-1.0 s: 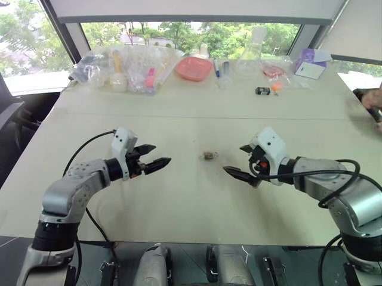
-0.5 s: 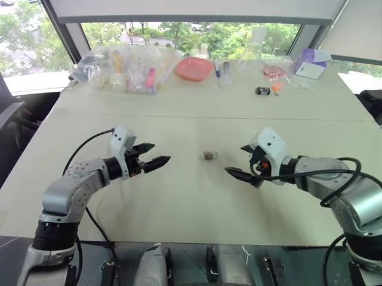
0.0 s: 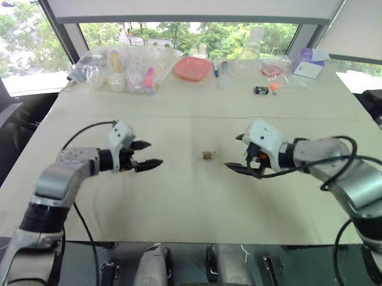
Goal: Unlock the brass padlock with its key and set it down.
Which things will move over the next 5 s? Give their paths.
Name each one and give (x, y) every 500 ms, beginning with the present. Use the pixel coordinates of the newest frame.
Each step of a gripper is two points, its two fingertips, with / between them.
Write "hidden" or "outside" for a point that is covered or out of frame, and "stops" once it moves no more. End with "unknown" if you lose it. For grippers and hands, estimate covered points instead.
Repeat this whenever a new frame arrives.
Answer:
brass padlock: (210, 155) (210, 155) (210, 156) (210, 156) (211, 158) (205, 136) (203, 128) (202, 127) (202, 127) (202, 125) (199, 122)
small metal key: (202, 157) (202, 157) (202, 157) (202, 158) (202, 158) (197, 136) (194, 128) (193, 126) (194, 127) (193, 125) (190, 122)
left gripper: (152, 145)/(164, 161) (162, 144)/(171, 163) (160, 148)/(172, 166) (162, 146)/(174, 163) (162, 144)/(173, 161) (177, 126)/(187, 138) (187, 122)/(193, 128) (193, 123)/(195, 126) (195, 125)/(196, 127) (194, 124)/(195, 128) (192, 121)/(194, 128)
right gripper: (235, 138)/(223, 164) (213, 139)/(209, 161) (204, 146)/(202, 162) (206, 153)/(204, 161) (207, 154)/(206, 162) (201, 132)/(200, 139) (199, 125)/(198, 132) (198, 123)/(197, 130) (198, 123)/(197, 130) (198, 122)/(196, 129) (195, 118)/(194, 126)

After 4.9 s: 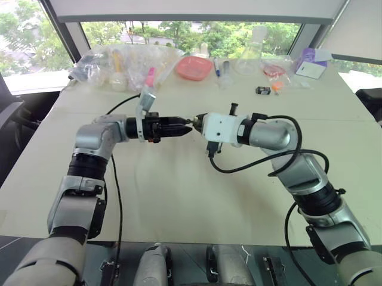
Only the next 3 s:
brass padlock: (199, 122) (197, 122) (197, 120) (198, 119) (200, 120) (204, 123) (214, 141)
small metal key: (190, 122) (188, 122) (188, 118) (188, 117) (190, 118) (195, 120) (205, 137)
left gripper: (191, 122)/(193, 129) (196, 119)/(197, 123) (196, 117)/(197, 121) (196, 116)/(197, 120) (197, 117)/(199, 121) (201, 119)/(203, 123) (213, 137)/(215, 140)
right gripper: (195, 118)/(194, 126) (194, 118)/(193, 127) (202, 116)/(196, 141) (214, 100)/(199, 129) (223, 101)/(205, 128) (232, 127)/(217, 153) (235, 157)/(223, 184)

